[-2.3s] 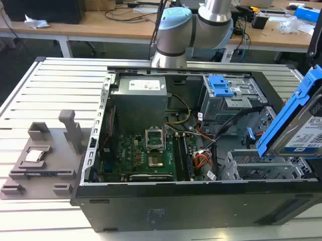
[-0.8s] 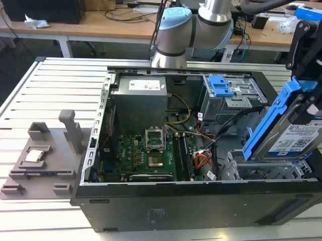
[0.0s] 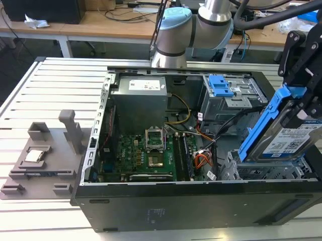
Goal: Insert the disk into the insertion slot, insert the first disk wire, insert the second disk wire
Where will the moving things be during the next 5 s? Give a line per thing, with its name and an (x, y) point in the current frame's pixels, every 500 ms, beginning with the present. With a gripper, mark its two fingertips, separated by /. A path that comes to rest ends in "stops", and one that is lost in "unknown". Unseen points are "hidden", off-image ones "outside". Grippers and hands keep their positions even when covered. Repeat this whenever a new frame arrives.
hard disk in blue caddy: (293, 126) (291, 127) (288, 129) (287, 130) (286, 130) (285, 130) (284, 129) (282, 129) (280, 132) (278, 134) (276, 136)
gripper: (281, 109)/(290, 123) (278, 111)/(287, 124) (276, 112)/(284, 125) (274, 113)/(282, 126) (272, 115)/(280, 128) (271, 115)/(279, 127) (271, 112)/(279, 125) (270, 113)/(278, 126) (269, 116)/(276, 128) (267, 118)/(274, 131) (265, 121)/(272, 134)

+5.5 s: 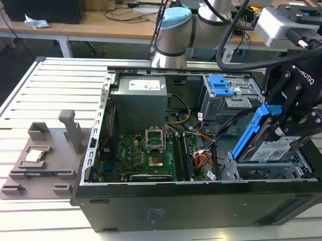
hard disk in blue caddy: (274, 139) (273, 140) (271, 142) (268, 148) (260, 159) (254, 168) stops
gripper: (264, 124)/(271, 136) (262, 127)/(269, 139) (260, 129)/(267, 142) (260, 129)/(267, 142) (260, 127)/(268, 143) (260, 129)/(267, 142) (263, 135)/(263, 136) (263, 135)/(263, 136) (263, 135)/(263, 136) (264, 135)/(264, 136) (270, 133)/(270, 133)

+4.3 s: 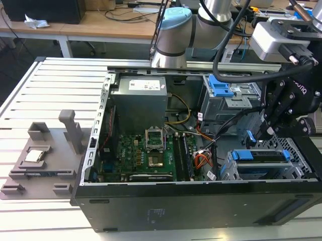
gripper: (263, 135)/(263, 136) (268, 134)/(268, 134) (272, 131)/(272, 131) (274, 126)/(274, 126) (274, 125)/(274, 125) (276, 126)/(276, 126) (279, 127)/(279, 128) (283, 128)/(283, 128) (285, 128)/(286, 128) (286, 128)/(286, 128) (284, 125)/(288, 131)

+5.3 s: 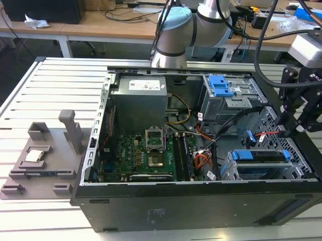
gripper: (282, 123)/(291, 133) (281, 122)/(290, 132) (280, 122)/(289, 132) (281, 125)/(290, 134) (281, 127)/(291, 136) (281, 129)/(291, 138) (282, 130)/(292, 139) (282, 130)/(292, 139) (284, 132)/(289, 137) stops

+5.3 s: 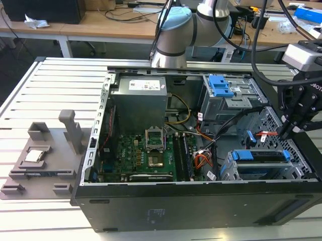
red-orange power cable with black connector: (272, 134) (271, 135) (269, 137) (268, 138) (267, 140) (264, 142) (262, 144) stops
gripper: (285, 134)/(288, 136) (285, 133)/(288, 136) (286, 131)/(288, 133) (282, 136)/(285, 139) (282, 144)/(285, 146) (275, 147)/(278, 149) (273, 148)/(276, 150) stops

